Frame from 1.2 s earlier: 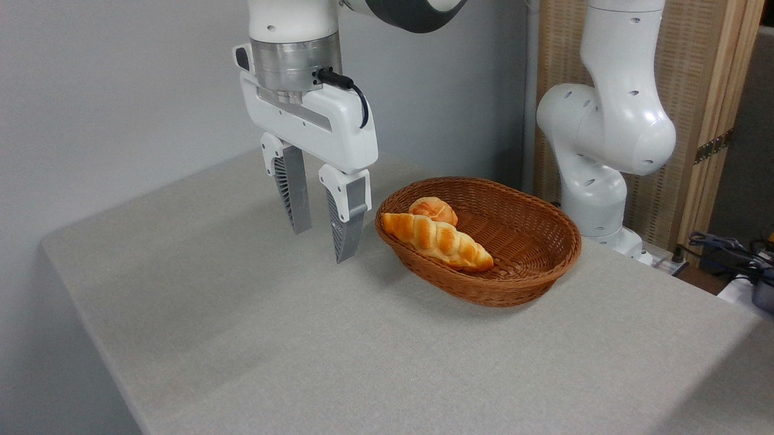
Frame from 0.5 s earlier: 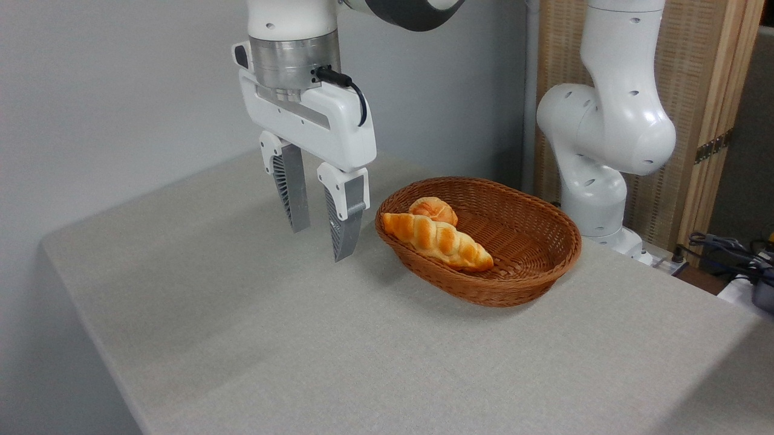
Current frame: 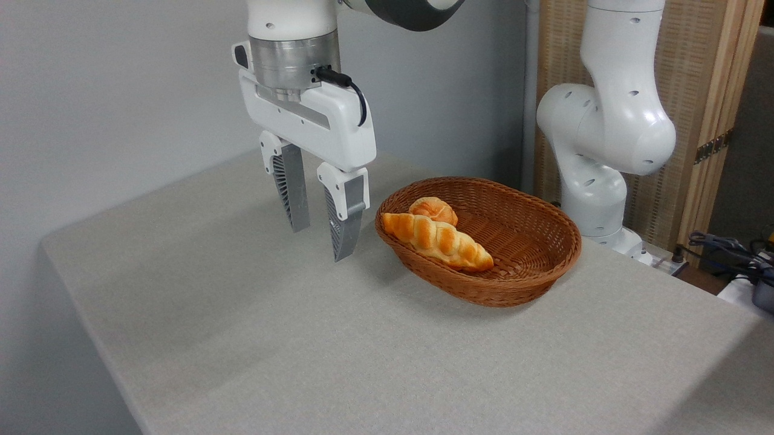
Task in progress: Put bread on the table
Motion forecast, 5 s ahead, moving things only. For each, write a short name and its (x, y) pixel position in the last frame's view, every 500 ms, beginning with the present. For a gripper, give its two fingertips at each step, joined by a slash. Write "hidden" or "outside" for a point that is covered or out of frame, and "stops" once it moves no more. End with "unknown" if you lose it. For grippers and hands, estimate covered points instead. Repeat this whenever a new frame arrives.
robot gripper: (300, 230)/(342, 259) (299, 230)/(341, 259) (299, 230)/(341, 259) (315, 221)/(354, 249) (341, 208)/(376, 235) (387, 195)/(422, 220) (419, 192)/(451, 213) (429, 203)/(453, 218) (438, 210)/(451, 221) stops

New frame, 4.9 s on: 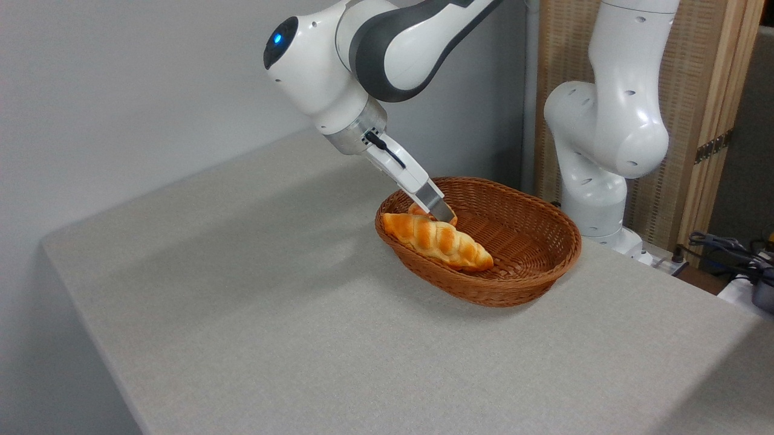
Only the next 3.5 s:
round knotted bread roll: (433, 217) (431, 215) (410, 202) (383, 200) (338, 242) (316, 287) (297, 294) (278, 302)
robot gripper: (439, 211)/(450, 221) (438, 210)/(444, 217) (417, 193)/(426, 200) (390, 187)/(403, 194) (344, 228)/(359, 239) (324, 271)/(339, 285) (313, 265)/(333, 288) (301, 260)/(328, 291)

